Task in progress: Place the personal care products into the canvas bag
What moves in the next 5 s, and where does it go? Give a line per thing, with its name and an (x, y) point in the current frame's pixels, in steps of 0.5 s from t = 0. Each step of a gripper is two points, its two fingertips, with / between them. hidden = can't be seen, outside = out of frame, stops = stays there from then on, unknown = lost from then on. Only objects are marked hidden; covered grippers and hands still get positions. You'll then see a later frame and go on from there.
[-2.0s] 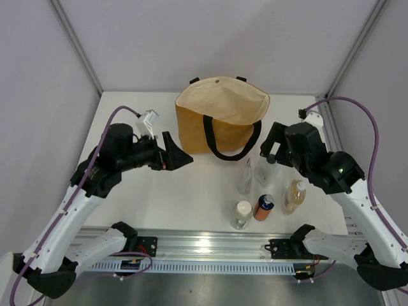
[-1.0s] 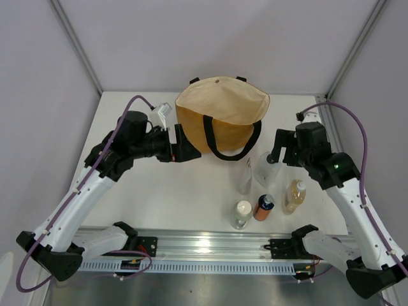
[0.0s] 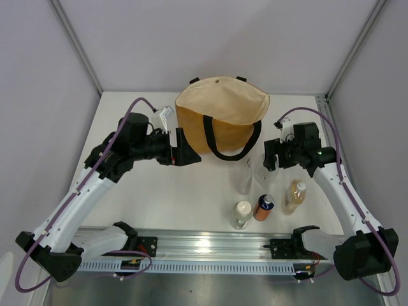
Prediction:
white bottle with dark cap: (266, 170) (266, 170) (267, 169) (283, 164) (291, 104) (250, 92) (238, 117) (238, 122) stops
robot's left gripper: (184, 157)/(201, 159) (183, 153)/(200, 152) (176, 112)/(199, 107) (173, 106)/(198, 101) (175, 114)/(195, 111) (184, 116)/(192, 115) (185, 116)/(195, 115) (185, 116)/(195, 114) (184, 114)/(199, 112) (182, 115)/(202, 112) (181, 115)/(205, 112)
robot's right gripper: (264, 164)/(283, 158) (262, 161)/(278, 156) (263, 163)/(274, 160) (277, 158)/(288, 156) (290, 98)/(305, 97) (248, 84)/(263, 80) (230, 111)/(241, 107) (231, 116)/(241, 113) (227, 118)/(244, 113) (228, 90)/(247, 86) (268, 111)/(294, 113)

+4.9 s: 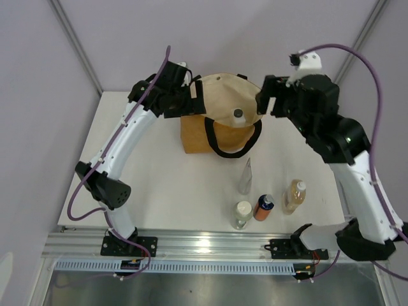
amber liquid bottle: (294, 196) (294, 196) (294, 196) (293, 196) (291, 193) (295, 139) (268, 109) (239, 106) (228, 114) (227, 122) (227, 123)
robot's left gripper: (181, 115)/(205, 112) (177, 119)/(201, 116) (177, 121)/(201, 119) (178, 120)/(202, 118) (178, 119)/(201, 117) (178, 119)/(201, 117) (178, 119)/(201, 117) (182, 114)/(205, 112) (192, 121)/(194, 120) (190, 127)/(193, 126) (188, 127)/(195, 126)
robot's right gripper: (257, 95)/(283, 94) (286, 156)/(313, 165) (286, 184)/(311, 195) (284, 185)/(306, 195) (286, 188)/(299, 193) (291, 130)/(306, 135) (280, 77)/(296, 80) (231, 83)/(245, 82) (220, 98)/(233, 95) (217, 110)/(228, 108) (222, 116)/(233, 114)

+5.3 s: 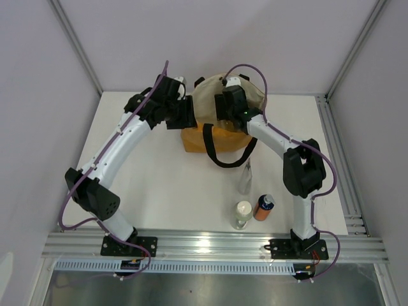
silver squeeze tube: (245, 178) (245, 178) (245, 178) (245, 178) (245, 178) (246, 177) (251, 162) (256, 159) (259, 171) (260, 155) (267, 164)
robot's left gripper: (184, 127)/(196, 126) (176, 123)/(199, 120) (176, 121)/(199, 118) (178, 112)/(202, 109) (178, 114)/(201, 110) (178, 114)/(201, 111) (179, 114)/(202, 111) (180, 115)/(203, 112) (181, 116)/(203, 113) (181, 117)/(204, 114) (181, 119)/(204, 117)
robot's right gripper: (221, 112)/(236, 110) (220, 83)/(239, 81) (245, 113)/(268, 112) (245, 155)/(262, 154) (241, 171)/(253, 169) (250, 169)/(250, 169) (252, 143)/(252, 143) (264, 124)/(264, 124) (261, 159)/(261, 159) (266, 140)/(266, 140) (268, 155)/(268, 155)

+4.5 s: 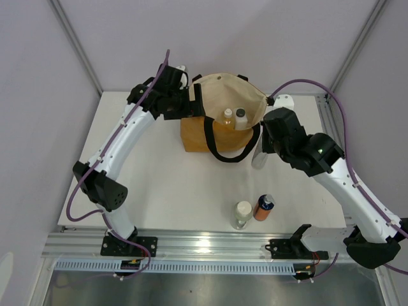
silver squeeze tube: (261, 152) (267, 165) (268, 170) (265, 170) (263, 163) (263, 158) (263, 157) (263, 157) (262, 157) (267, 145) (271, 102)
robot's left gripper: (181, 117)/(204, 114) (181, 119)/(204, 117) (181, 120)/(204, 118) (181, 121)/(203, 118) (180, 122)/(203, 119) (180, 122)/(202, 120) (180, 122)/(203, 120) (179, 126)/(202, 125) (179, 127)/(201, 125) (179, 126)/(201, 125) (191, 126)/(193, 126)
robot's right gripper: (267, 138)/(267, 138) (269, 155)/(269, 155) (273, 162)/(273, 162) (262, 166)/(280, 166) (261, 162)/(277, 163) (261, 164)/(276, 165) (263, 160)/(283, 160) (256, 155)/(274, 153) (261, 152)/(263, 152) (266, 143)/(269, 143) (291, 100)/(295, 99)

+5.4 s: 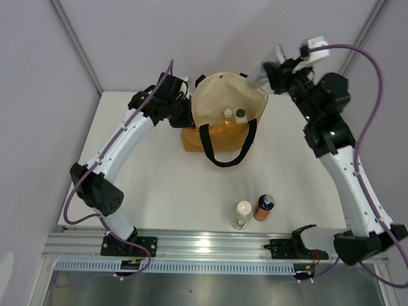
silver squeeze tube: (265, 69) (215, 104) (215, 111) (215, 119) stops
robot's left gripper: (194, 127)/(194, 127) (196, 129)/(197, 129) (196, 129)/(197, 129) (195, 130)/(198, 129) (194, 129)/(198, 129) (185, 120)/(206, 118) (180, 125)/(202, 122) (179, 128)/(201, 126) stops
robot's right gripper: (266, 63)/(270, 62) (214, 97)/(217, 95) (213, 110)/(216, 108) (212, 114)/(221, 109) (213, 113)/(222, 108) (233, 86)/(251, 79) (250, 150)/(271, 146) (255, 182)/(278, 183) (256, 197)/(278, 200) (256, 200)/(276, 202) (255, 197)/(269, 199)

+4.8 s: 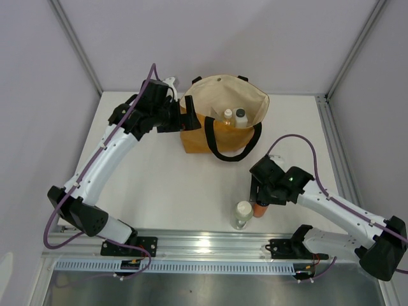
orange bottle with blue top: (261, 205) (264, 190) (269, 152) (264, 118) (237, 105) (209, 110) (203, 117) hidden hidden (212, 124) (212, 124)
robot's left gripper: (178, 128)/(200, 126) (178, 128)/(200, 125) (179, 115)/(201, 112) (186, 114)/(208, 111) (192, 122)/(196, 121) (190, 131)/(194, 130) (191, 127)/(196, 126) (190, 126)/(196, 125) (189, 127)/(197, 126) (184, 127)/(201, 124) (181, 120)/(203, 117)
robot's right gripper: (253, 199)/(271, 201) (259, 195)/(274, 196) (265, 156)/(281, 156) (267, 108)/(284, 108) (233, 97)/(249, 96) (203, 103)/(216, 100) (201, 120)/(213, 117) (204, 129)/(215, 125) (199, 120)/(215, 115) (204, 103)/(222, 98) (224, 131)/(247, 124)

